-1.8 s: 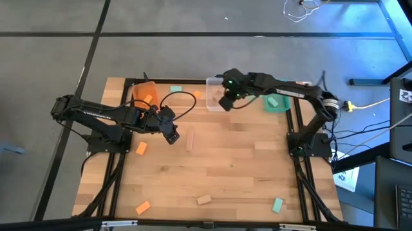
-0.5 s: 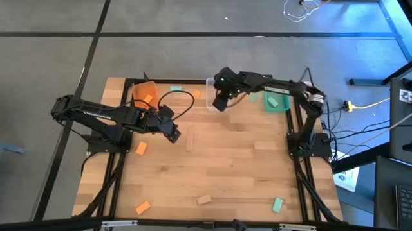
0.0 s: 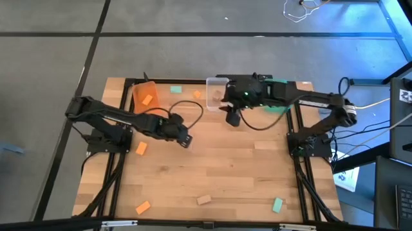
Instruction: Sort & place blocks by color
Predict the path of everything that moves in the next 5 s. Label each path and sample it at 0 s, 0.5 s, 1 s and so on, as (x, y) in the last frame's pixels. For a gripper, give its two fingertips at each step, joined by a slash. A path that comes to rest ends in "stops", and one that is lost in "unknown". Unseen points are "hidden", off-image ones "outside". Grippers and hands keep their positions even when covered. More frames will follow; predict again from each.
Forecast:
robot's left gripper: (180, 132)/(186, 136) (188, 140)/(194, 142) (188, 137)/(194, 139) (188, 139)/(194, 141) (187, 139)/(191, 141) (194, 132)/(198, 135) (210, 106)/(214, 109) (218, 91)/(222, 94) (216, 90)/(221, 93) (210, 99)/(214, 104) (191, 137)/(192, 144)
robot's right gripper: (220, 109)/(221, 102) (221, 121)/(222, 114) (222, 122)/(222, 115) (222, 122)/(222, 115) (223, 123)/(223, 115) (224, 123)/(225, 115) (232, 111)/(234, 103) (232, 110)/(235, 102) (232, 110)/(235, 102) (239, 113)/(242, 106) (242, 133)/(243, 125)

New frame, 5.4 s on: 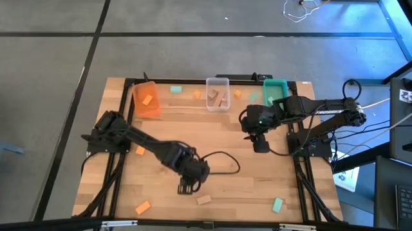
robot's left gripper: (194, 171)/(193, 180) (199, 184)/(200, 192) (200, 196)/(200, 204) (204, 193)/(204, 201) (209, 192)/(209, 199) (207, 191)/(207, 199) (204, 193)/(204, 201) (205, 190)/(206, 198) (204, 194)/(205, 202) (201, 192)/(202, 200) (200, 180)/(201, 188)
robot's right gripper: (245, 140)/(243, 132) (245, 145)/(244, 137) (246, 146)/(243, 138) (245, 146)/(243, 138) (244, 146)/(242, 138) (242, 142)/(241, 134) (241, 141)/(240, 133) (240, 134)/(240, 126) (240, 130)/(239, 122) stops

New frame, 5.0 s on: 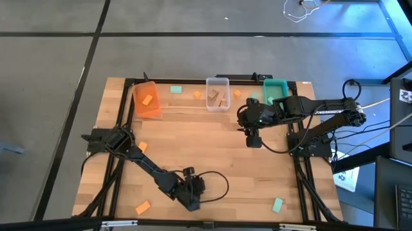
robot's left gripper: (200, 180)/(201, 188) (200, 181)/(201, 188) (202, 178)/(203, 183) (210, 145)/(212, 150) (211, 105)/(214, 109) (215, 96)/(218, 99) (214, 94)/(219, 99) (215, 108)/(219, 114) (206, 137)/(208, 145) (201, 149)/(203, 157) (202, 150)/(204, 159)
robot's right gripper: (238, 130)/(238, 122) (237, 130)/(237, 122) (237, 130)/(237, 122) (237, 130)/(237, 122) (238, 131)/(238, 123) (239, 131)/(238, 123) (239, 131)/(238, 123) (246, 134)/(246, 126) (259, 147)/(261, 139) (275, 167)/(280, 162) (287, 168)/(294, 165)

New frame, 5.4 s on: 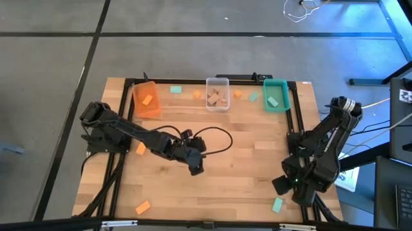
green block: (277, 205) (277, 205) (277, 205) (277, 205) (276, 205) (276, 205) (272, 203) (263, 189) (257, 158) hidden hidden
robot's right gripper: (281, 182)/(287, 179) (282, 200)/(285, 194) (294, 219)/(287, 214) (283, 209)/(277, 203) (282, 206)/(276, 201) (281, 208)/(275, 202) (279, 208)/(273, 202) (264, 195)/(263, 189) (258, 159)/(262, 155) (258, 130)/(262, 127) (272, 105)/(278, 103)

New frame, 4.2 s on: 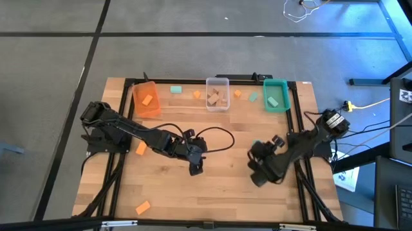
green block: (257, 145) hidden hidden hidden hidden hidden hidden (273, 103) stops
robot's left gripper: (204, 148)/(206, 157) (204, 151)/(205, 159) (210, 144)/(212, 153) (211, 130)/(215, 138) (211, 130)/(215, 139) (206, 132)/(209, 140) (181, 146)/(185, 153) (147, 143)/(155, 147) (135, 144)/(143, 146) (135, 145)/(142, 148) (133, 147)/(140, 149)
robot's right gripper: (259, 148)/(263, 144) (262, 118)/(267, 115) (278, 101)/(284, 99) (274, 97)/(279, 95) (270, 98)/(277, 96) (261, 101)/(268, 99) (248, 110)/(252, 105) (243, 127)/(244, 119) (243, 135)/(243, 127) stops

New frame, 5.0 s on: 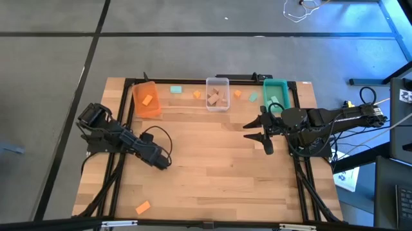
robot's left gripper: (133, 147)/(140, 149) (134, 148)/(141, 150) (144, 143)/(148, 144) (149, 118)/(153, 120) (147, 100)/(151, 102) (145, 98)/(150, 100) (145, 97)/(150, 100) (146, 99)/(152, 102) stops

